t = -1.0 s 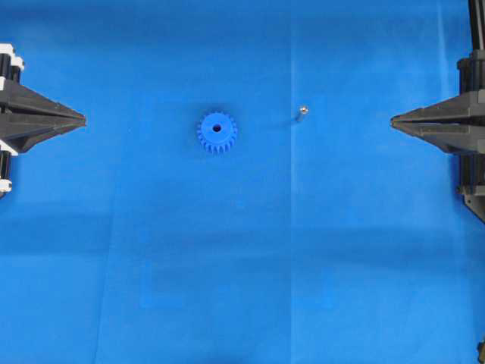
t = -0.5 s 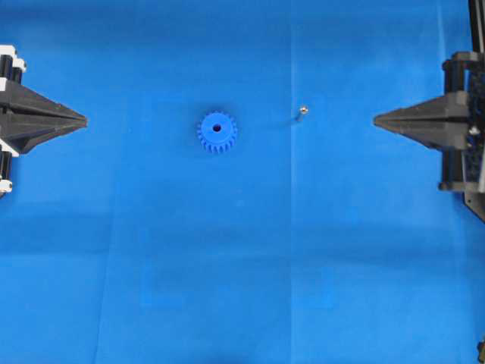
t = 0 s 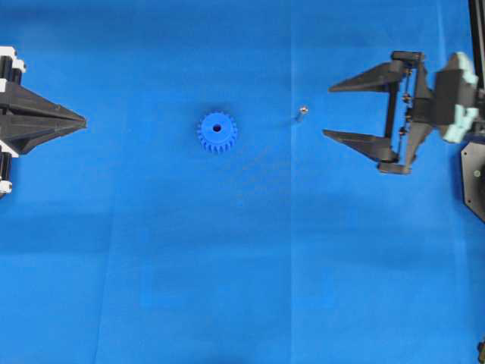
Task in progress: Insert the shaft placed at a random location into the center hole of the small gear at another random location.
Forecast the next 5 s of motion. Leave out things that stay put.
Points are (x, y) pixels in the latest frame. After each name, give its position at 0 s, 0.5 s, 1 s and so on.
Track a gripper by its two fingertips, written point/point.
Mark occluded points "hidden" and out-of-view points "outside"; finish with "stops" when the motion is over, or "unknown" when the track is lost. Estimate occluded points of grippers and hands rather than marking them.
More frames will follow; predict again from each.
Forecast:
small metal shaft: (302, 114) (302, 114) (301, 113) (300, 113) (300, 110) (298, 103) (295, 99) (244, 109) (225, 115) (214, 121) (208, 121)
robot's left gripper: (77, 117)/(76, 122) (79, 119)/(79, 124) (82, 121)/(82, 126) (83, 122)/(83, 127) stops
robot's right gripper: (324, 132)/(331, 84) (300, 126)/(311, 89) (296, 125)/(308, 92) (296, 110)/(298, 106) (296, 109)/(297, 105) (293, 98)/(294, 94) (289, 96)/(290, 92) (235, 106)/(236, 102) (205, 113)/(206, 108) (205, 119)/(206, 115) (202, 120)/(203, 116)

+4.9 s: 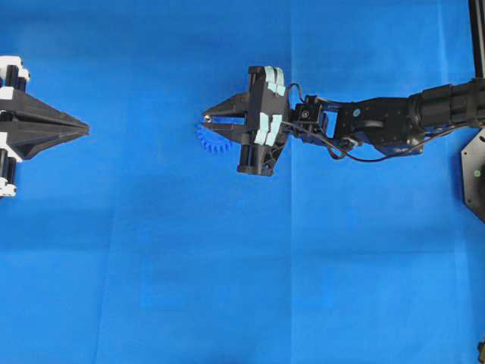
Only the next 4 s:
small metal shaft: (208, 121) (208, 121) (209, 115) (211, 119) (212, 125) (214, 127) (216, 128) stops
robot's right gripper: (202, 120)/(203, 116) (202, 120)/(203, 116) (201, 110)/(202, 106) (204, 119)/(205, 115) (205, 125)/(206, 121) (207, 129)/(208, 125) (211, 131)/(212, 127) (212, 132)/(213, 127) (204, 144)/(215, 103)

